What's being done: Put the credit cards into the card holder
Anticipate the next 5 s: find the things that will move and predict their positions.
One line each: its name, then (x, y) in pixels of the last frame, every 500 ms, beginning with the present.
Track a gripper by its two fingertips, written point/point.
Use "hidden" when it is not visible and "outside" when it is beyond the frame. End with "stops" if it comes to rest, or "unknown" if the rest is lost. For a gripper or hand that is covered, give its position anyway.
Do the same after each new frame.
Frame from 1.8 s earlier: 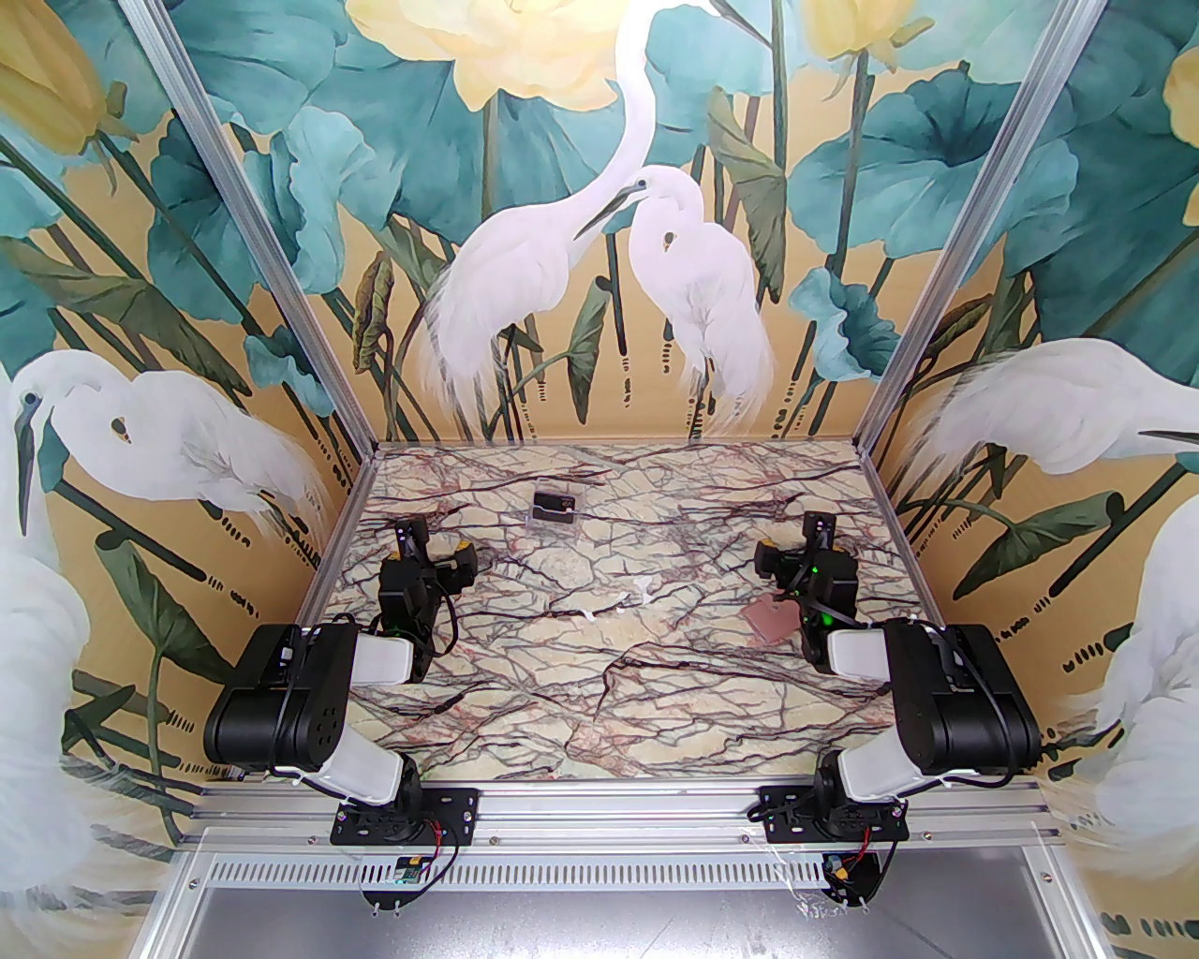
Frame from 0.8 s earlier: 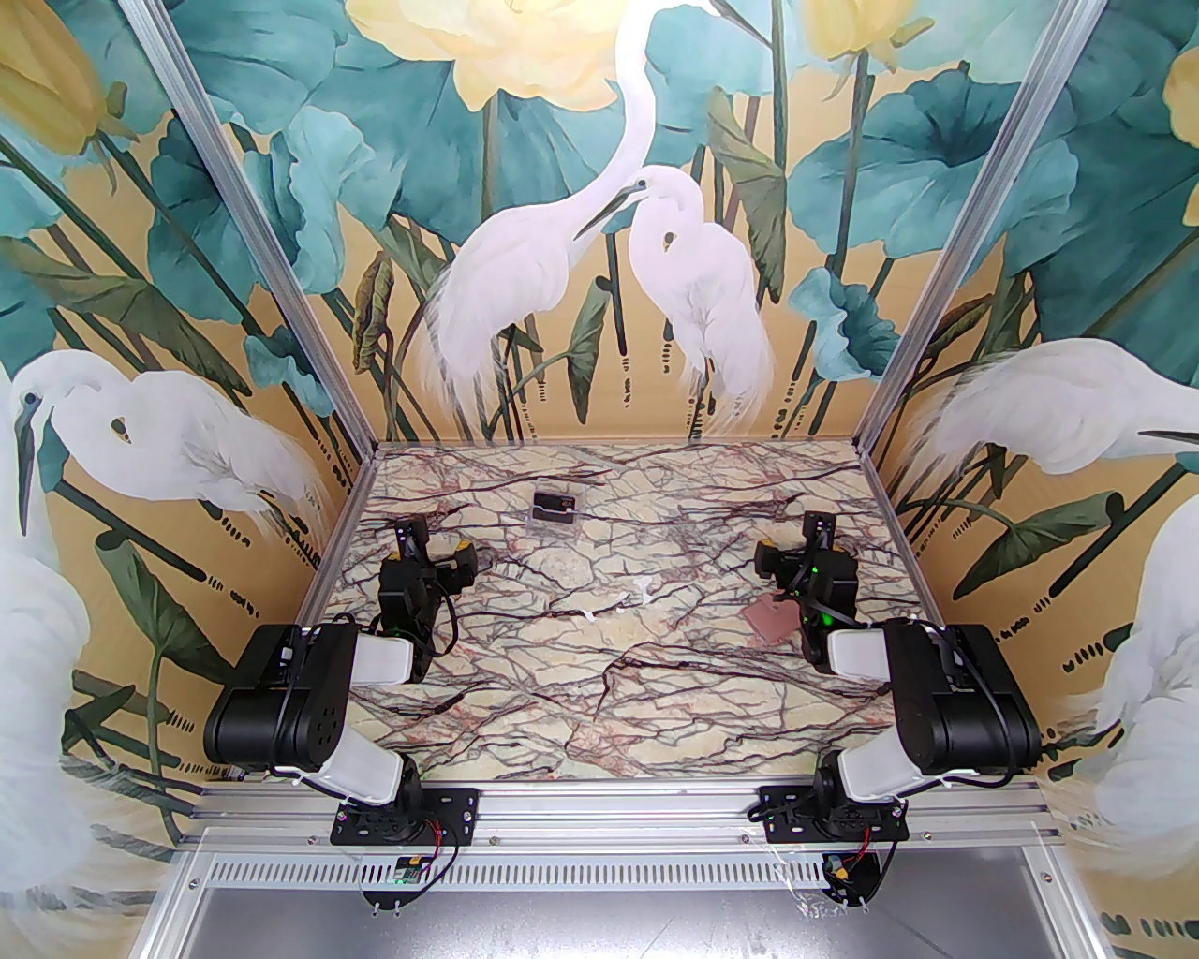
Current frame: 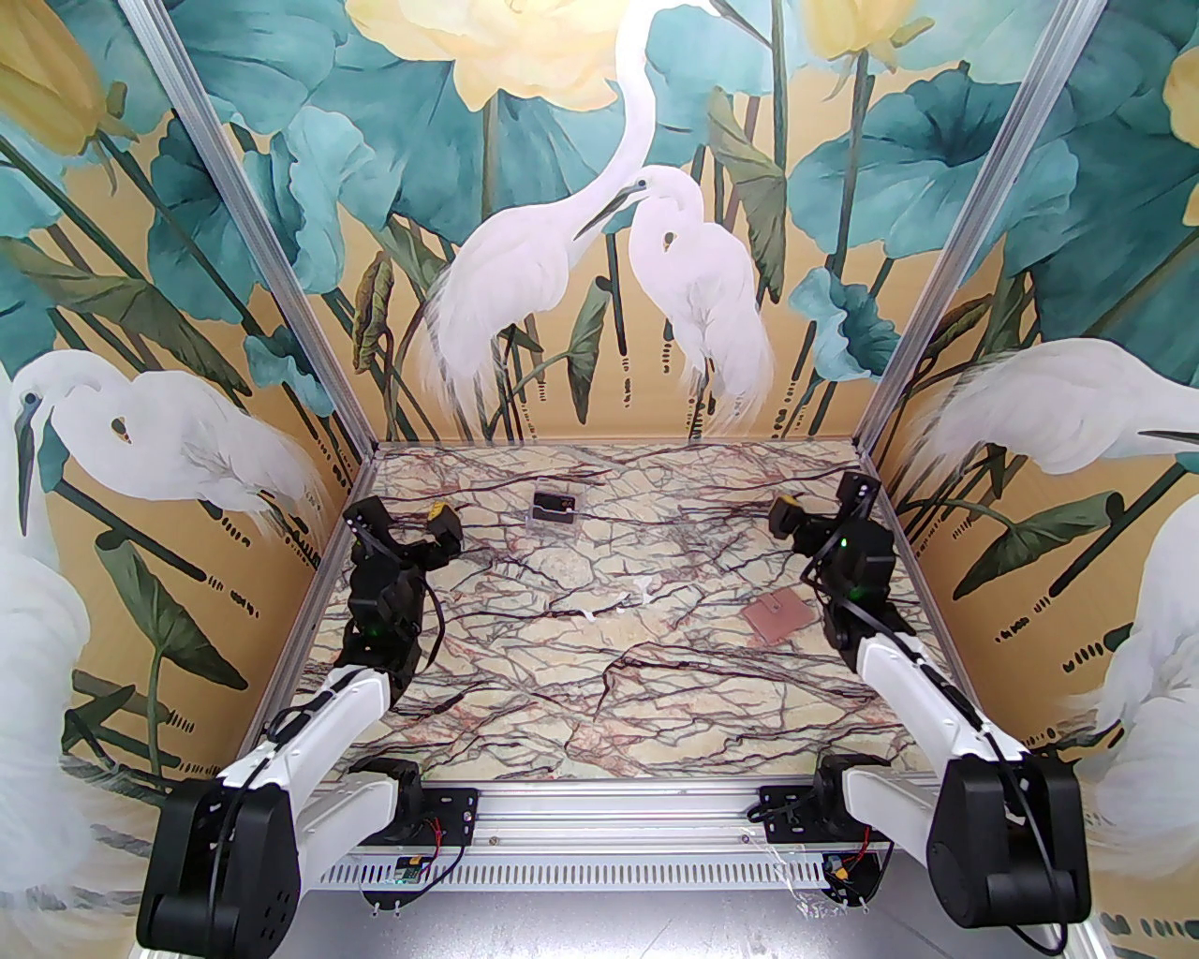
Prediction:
pink card holder: (777, 614) (777, 614) (777, 614) (778, 614) (768, 614) (738, 619) (728, 620) (723, 627) (719, 636) (716, 639) (686, 644)
left gripper: (367, 509)/(442, 508) (463, 538)/(501, 549) (525, 561)/(539, 582) (530, 571)/(543, 596) (531, 573)/(544, 597) (533, 576)/(545, 601) (538, 580)/(549, 602) (541, 586)/(551, 608) (545, 597)/(555, 618) (552, 604)/(562, 624) (561, 608)/(569, 629)
right gripper: (781, 498)/(852, 502) (777, 557)/(835, 582) (772, 590)/(822, 627) (769, 583)/(816, 617) (739, 588)/(786, 614) (670, 615)/(720, 633) (678, 595)/(731, 613) (697, 593)/(753, 612) (671, 620)/(728, 637) (678, 616)/(734, 636) (668, 619)/(723, 638)

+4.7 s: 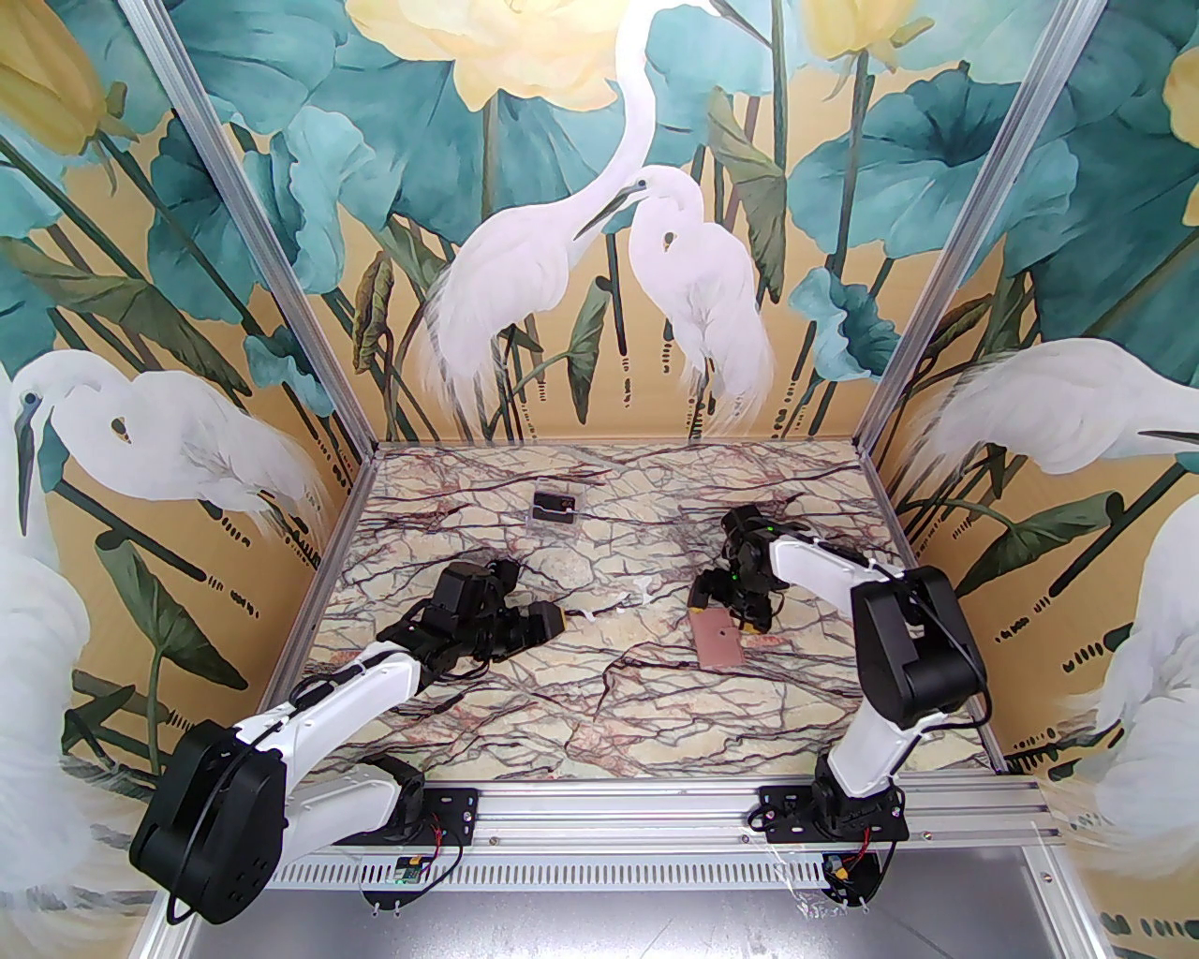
pink card holder: (716, 639) (666, 648) (626, 655) stops
left gripper: (555, 605)/(564, 626) (566, 609)/(572, 631) (580, 618)/(584, 640) (596, 629)/(601, 652) (601, 635)/(603, 657) (598, 641)/(598, 667) stops
right gripper: (695, 609)/(751, 631) (649, 625)/(704, 643) (616, 636)/(669, 648) (624, 627)/(667, 639) (614, 631)/(656, 642) (614, 629)/(659, 639) (613, 636)/(652, 644) (612, 642)/(644, 649) (611, 648)/(637, 654) stops

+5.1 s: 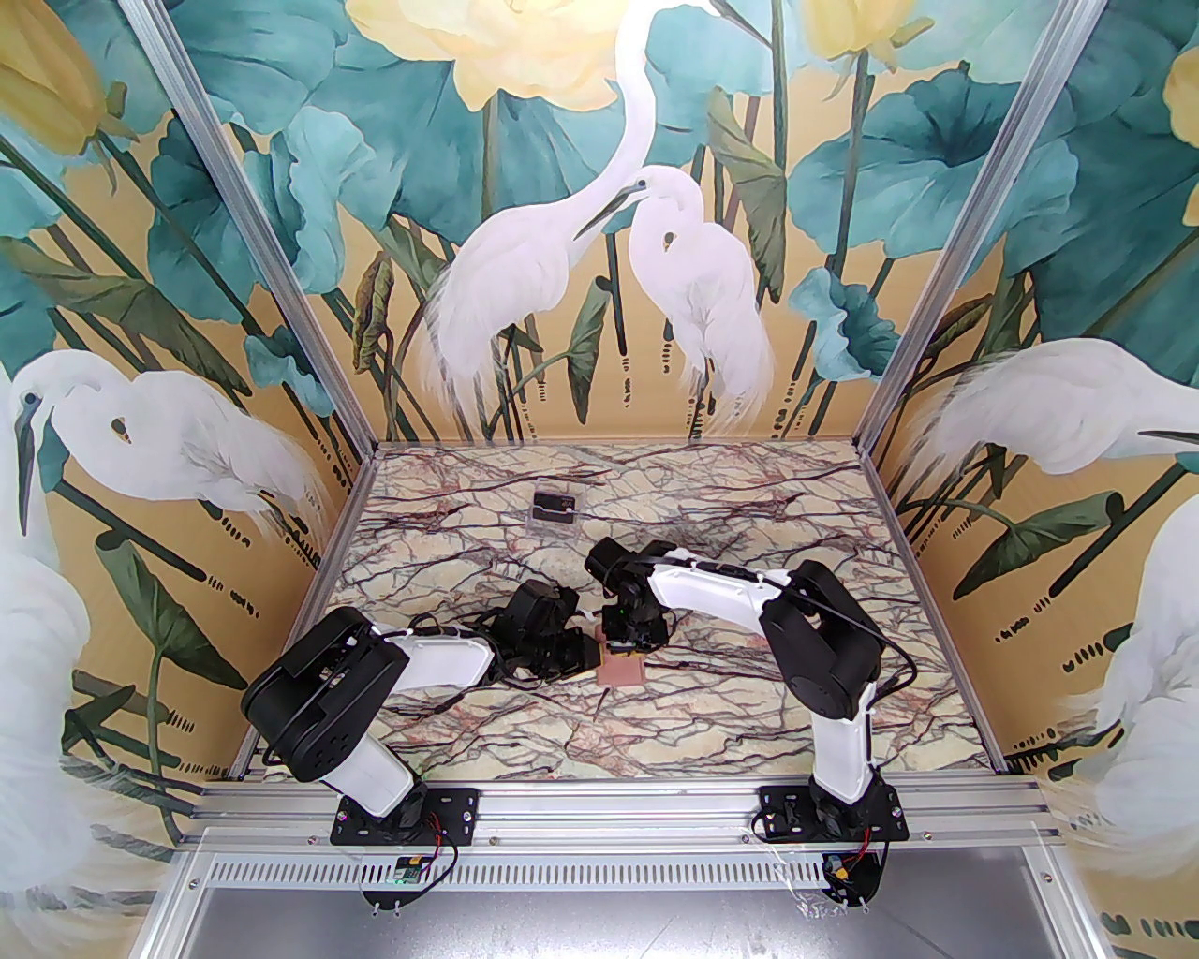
pink card holder: (620, 656) (620, 655) (616, 653) (597, 653) (583, 660) (582, 659) (584, 657) (588, 657) (596, 657) stops
left gripper: (599, 642)/(598, 667) (599, 641)/(598, 666) (594, 633)/(594, 657) (576, 616)/(577, 640) (553, 615)/(557, 637) (560, 615)/(562, 636) (572, 623)/(574, 641) (585, 639)/(585, 656) stops
right gripper: (613, 648)/(629, 652) (616, 648)/(629, 650) (622, 646)/(633, 648) (610, 638)/(621, 640) (589, 632)/(600, 636) (606, 634)/(617, 637) (627, 638)/(638, 640) (639, 641)/(650, 642) (647, 637)/(659, 639) (640, 635)/(655, 637) (611, 635)/(628, 638)

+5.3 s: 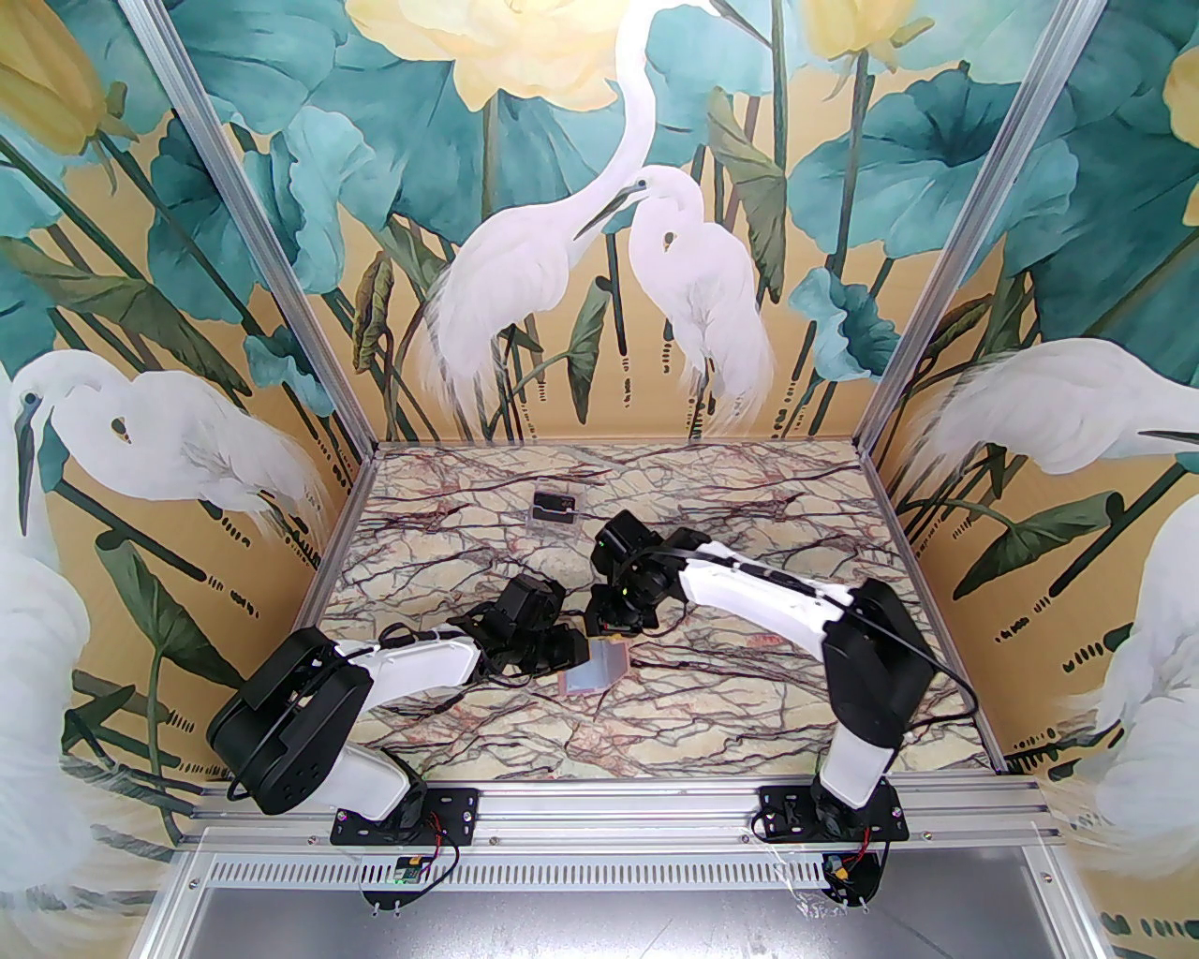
left gripper: (588, 641)/(588, 657) (588, 641)/(588, 657) (588, 641)/(588, 657) (588, 641)/(588, 657) (592, 627)/(592, 645) (584, 585)/(585, 603) (548, 509)/(551, 526) (550, 497)/(535, 524) (556, 499)/(532, 526) (564, 501)/(540, 525) (569, 503)/(545, 526)
right gripper: (596, 635)/(614, 639) (614, 650)/(633, 652) (620, 656)/(639, 657) (620, 656)/(639, 657) (620, 656)/(639, 657) (617, 651)/(636, 653) (609, 638)/(628, 640) stops

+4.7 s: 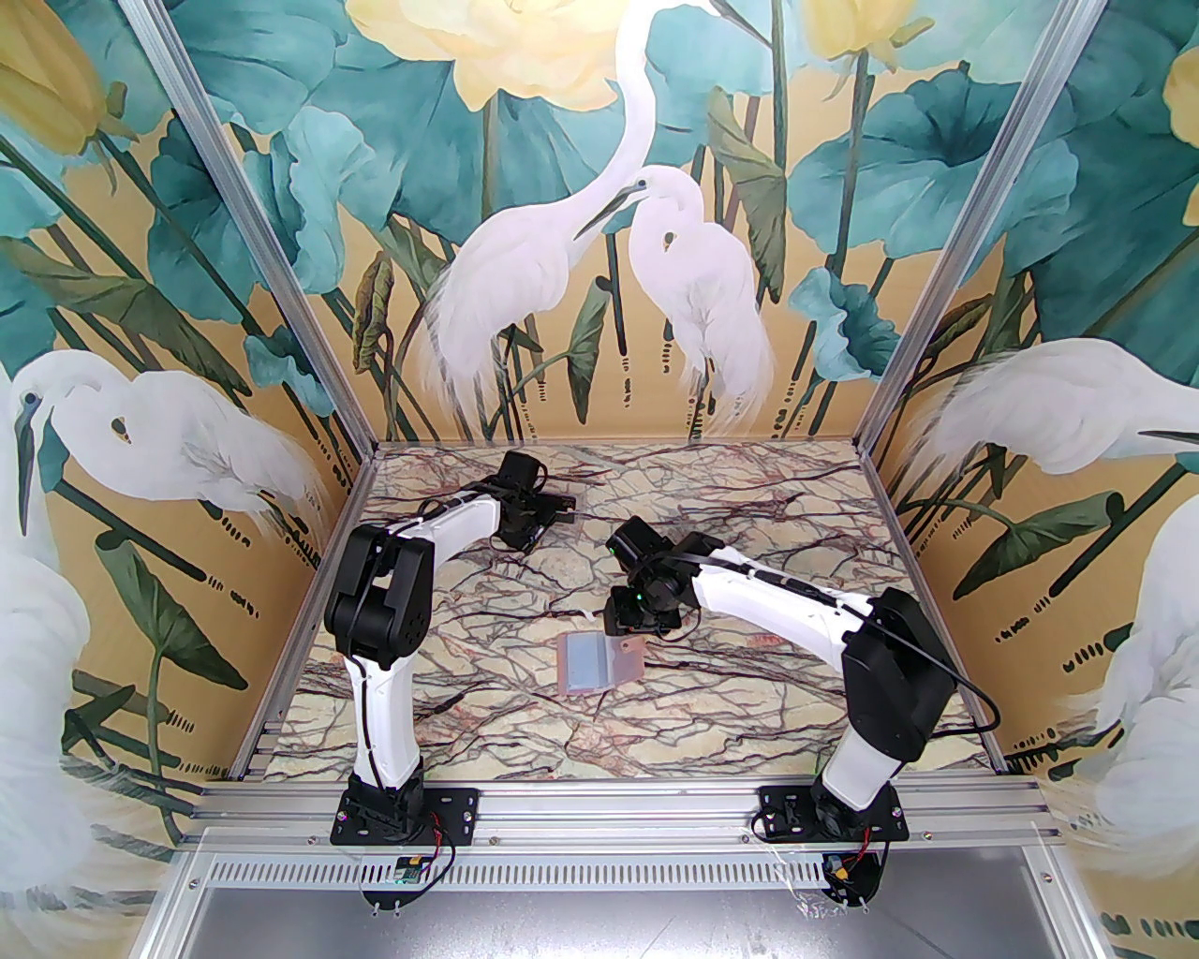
clear plastic card stand: (555, 509) (555, 509) (555, 515) (547, 556) (545, 561) (544, 566) (544, 569) (545, 571) (547, 573) stops
black credit card: (555, 504) (555, 504) (555, 508) (547, 549) (545, 554) (544, 558) (543, 562) (542, 564) (542, 567) stops
left gripper: (568, 502)/(543, 526) (570, 504)/(547, 526) (570, 508)/(547, 530) (562, 549)/(538, 573) (545, 539)/(523, 565) (528, 530)/(508, 556) (521, 540)/(502, 564) (521, 562)/(502, 584) (521, 584)/(502, 604) (523, 597)/(507, 615) (525, 583)/(515, 602)
right gripper: (613, 633)/(631, 635) (614, 639)/(633, 639) (614, 641)/(633, 641) (613, 642)/(631, 644) (603, 614)/(622, 616) (594, 585)/(613, 588) (587, 569)/(606, 573) (582, 563)/(601, 567) (577, 557)/(596, 560) stops

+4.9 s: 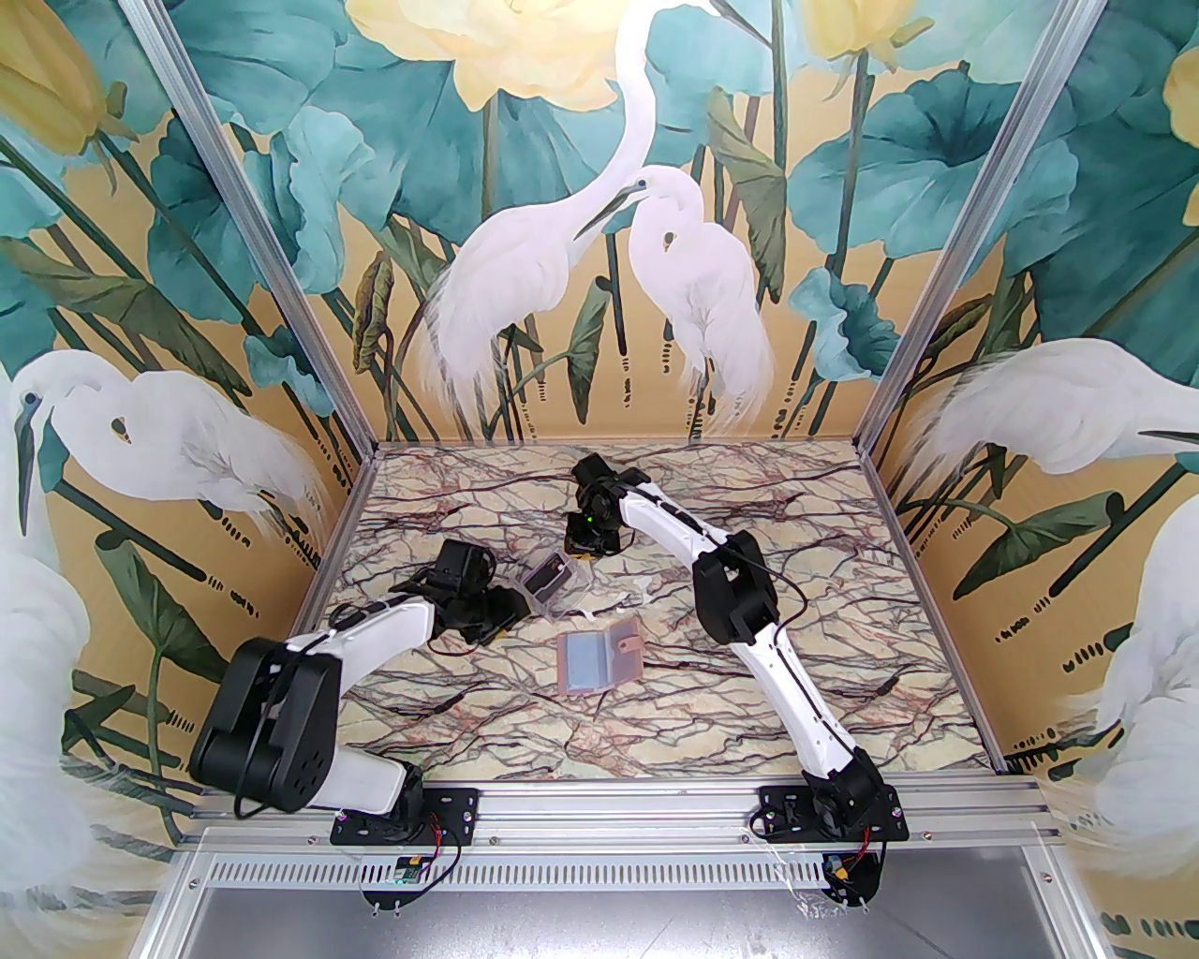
left gripper: (526, 603)/(513, 622) (519, 500)/(523, 521) (530, 498)/(532, 521) (555, 545)/(541, 560) (562, 566)/(547, 581) (560, 568)/(545, 582) stops
right gripper: (570, 553)/(588, 556) (601, 543)/(620, 545) (607, 641)/(626, 642) (614, 650)/(633, 652) stops

